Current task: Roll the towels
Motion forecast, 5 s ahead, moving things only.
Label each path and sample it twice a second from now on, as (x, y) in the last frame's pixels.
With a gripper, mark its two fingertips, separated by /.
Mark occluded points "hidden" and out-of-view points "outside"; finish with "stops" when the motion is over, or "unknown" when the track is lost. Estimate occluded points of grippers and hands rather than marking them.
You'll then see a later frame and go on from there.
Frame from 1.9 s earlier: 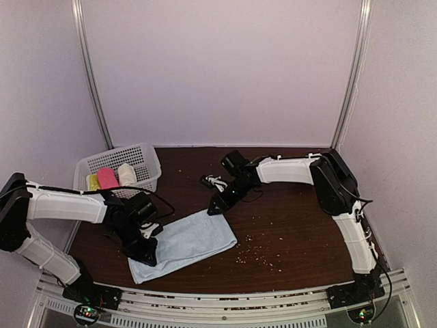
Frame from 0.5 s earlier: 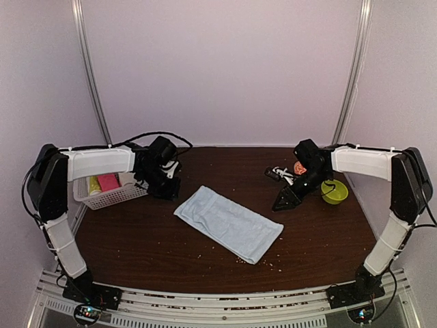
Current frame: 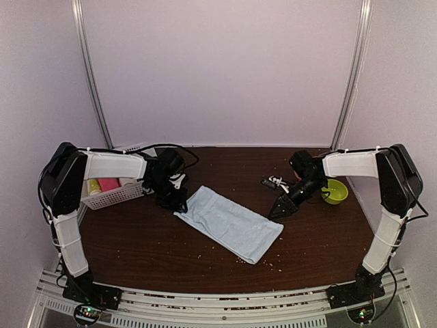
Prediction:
light blue towel: (229, 224) (229, 224) (228, 224) (227, 223) (231, 220) (241, 212) (244, 210) (244, 210) (246, 210) stops
robot's left gripper: (181, 211)/(186, 211) (182, 215)/(186, 216) (182, 209)/(182, 209) (171, 204)/(177, 205) (190, 226)/(190, 226) (217, 201)/(217, 201) (190, 186)/(196, 188) (222, 212)/(231, 225) (240, 236)/(244, 249) (248, 242)/(249, 248) (254, 237)/(254, 237)
robot's right gripper: (269, 218)/(271, 215) (269, 219)/(271, 216) (269, 221)/(271, 218) (272, 220)/(275, 216) (282, 232)/(285, 226) (279, 244)/(281, 239) (274, 215)/(276, 209) (244, 187)/(247, 184) (247, 189)/(253, 188) (276, 137)/(288, 132) (303, 192)/(310, 184)

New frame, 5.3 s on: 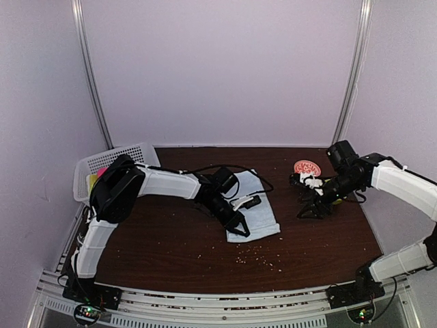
light blue towel: (249, 207) (249, 208) (249, 208) (248, 210) (249, 212) (251, 213) (251, 213) (252, 213) (252, 214) (249, 220) (246, 221)
robot's left gripper: (248, 236)/(248, 236) (249, 239)/(249, 239) (250, 240)/(250, 240) (231, 219)/(235, 222) (246, 220)/(249, 232) (257, 234)/(257, 244) (257, 237)/(257, 247) (256, 243)/(256, 246) (257, 245)/(257, 246) (252, 253)/(252, 254) (248, 247)/(248, 247)
robot's right gripper: (298, 216)/(299, 201) (268, 241)/(265, 229) (265, 244)/(263, 235) (263, 241)/(263, 239) (263, 241)/(263, 240) (266, 245)/(266, 245) (266, 245)/(266, 246) (266, 244)/(267, 244) (273, 215)/(274, 213) (262, 213)/(265, 210) (288, 162)/(289, 150)

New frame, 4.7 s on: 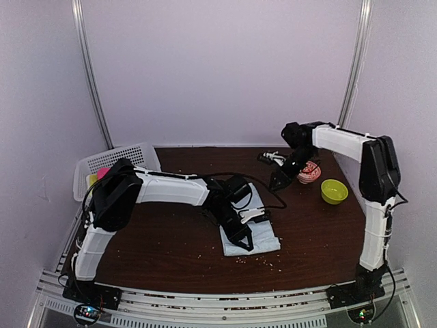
robot's left gripper: (251, 249)/(251, 249) (249, 247)/(249, 247) (249, 247)/(249, 247) (249, 247)/(249, 247) (225, 219)/(231, 225) (239, 224)/(242, 238) (247, 243)/(247, 253) (248, 251)/(248, 252) (253, 250)/(253, 250) stops
robot's right gripper: (270, 191)/(274, 188) (283, 228)/(280, 214) (266, 250)/(264, 235) (260, 252)/(259, 246) (260, 260)/(259, 258) (258, 248)/(259, 248) (259, 249)/(259, 248) (262, 229)/(262, 226) (289, 151)/(285, 137) (273, 252)/(269, 237) (266, 259)/(263, 243)

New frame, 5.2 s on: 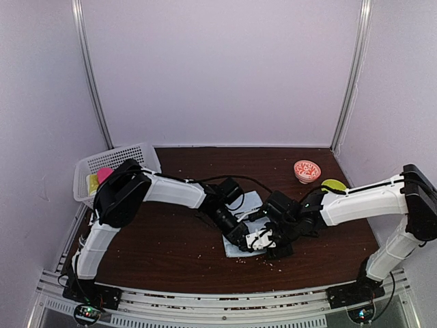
light blue towel: (249, 226) (249, 228) (249, 230) (249, 232) (251, 233) (253, 233) (253, 231) (253, 230) (253, 231) (248, 240) (247, 241)
robot's left gripper: (252, 251)/(252, 251) (233, 239)/(239, 244) (207, 199)/(214, 212) (248, 242)/(250, 257) (250, 251)/(250, 255) (257, 251)/(257, 252) (256, 246)/(256, 246) (255, 246)/(256, 246) (255, 246)/(255, 246) (224, 215)/(229, 220) (235, 206)/(239, 216)
robot's right gripper: (264, 258)/(261, 245) (261, 258)/(259, 254) (260, 249)/(259, 248) (260, 252)/(260, 251) (261, 252)/(261, 251) (270, 178)/(269, 169) (282, 215)/(278, 198) (271, 255)/(268, 240) (264, 254)/(262, 244) (259, 260)/(257, 256) (254, 253)/(254, 251)

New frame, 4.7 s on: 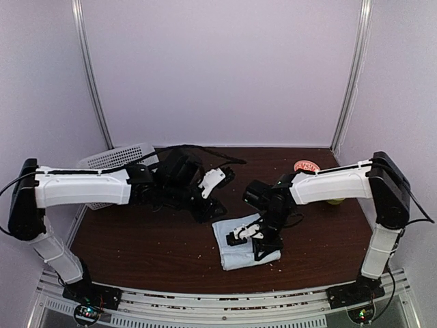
light blue towel: (246, 243) (247, 241) (248, 242) (248, 241) (256, 245) (257, 241) (257, 241) stops
robot's left gripper: (222, 206)/(226, 213) (245, 225)/(248, 236) (244, 247)/(245, 259) (245, 250)/(246, 256) (255, 257)/(255, 259) (257, 251)/(257, 251) (256, 251)/(256, 251) (253, 251)/(254, 251) (218, 198)/(223, 202) (249, 215)/(252, 235) (250, 245)/(249, 254)
robot's right gripper: (257, 259)/(256, 255) (254, 253)/(254, 252) (254, 253)/(254, 252) (254, 253)/(254, 252) (259, 193)/(259, 187) (291, 198)/(285, 183) (275, 256)/(272, 240) (262, 256)/(261, 249) (258, 251)/(257, 247) (258, 250)/(258, 249) (259, 250)/(259, 250)

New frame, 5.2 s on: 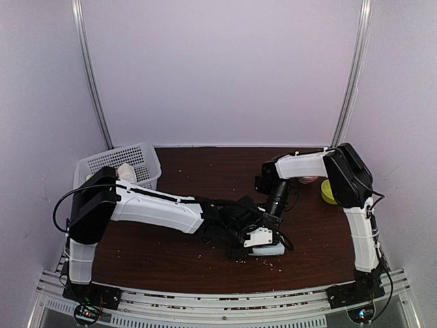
light blue towel: (254, 241) (255, 251) (256, 252) (256, 254) (256, 254) (253, 252) (250, 249) (247, 247) (247, 249) (250, 249) (252, 245)
robot's left gripper: (250, 246)/(250, 252) (253, 259)/(254, 263) (251, 259)/(253, 260) (251, 261)/(252, 261) (250, 259)/(252, 259) (248, 255)/(250, 257) (209, 197)/(220, 211) (252, 208)/(257, 234) (250, 240)/(248, 261) (252, 245)/(251, 256) (256, 245)/(256, 251)
robot's right gripper: (260, 245)/(260, 243) (277, 141)/(289, 119) (291, 208)/(279, 182) (292, 255)/(281, 235) (276, 269)/(270, 247) (266, 261)/(264, 252) (260, 255)/(258, 249) (259, 251)/(258, 249) (260, 252)/(259, 251) (262, 253)/(262, 252) (273, 226)/(271, 223)

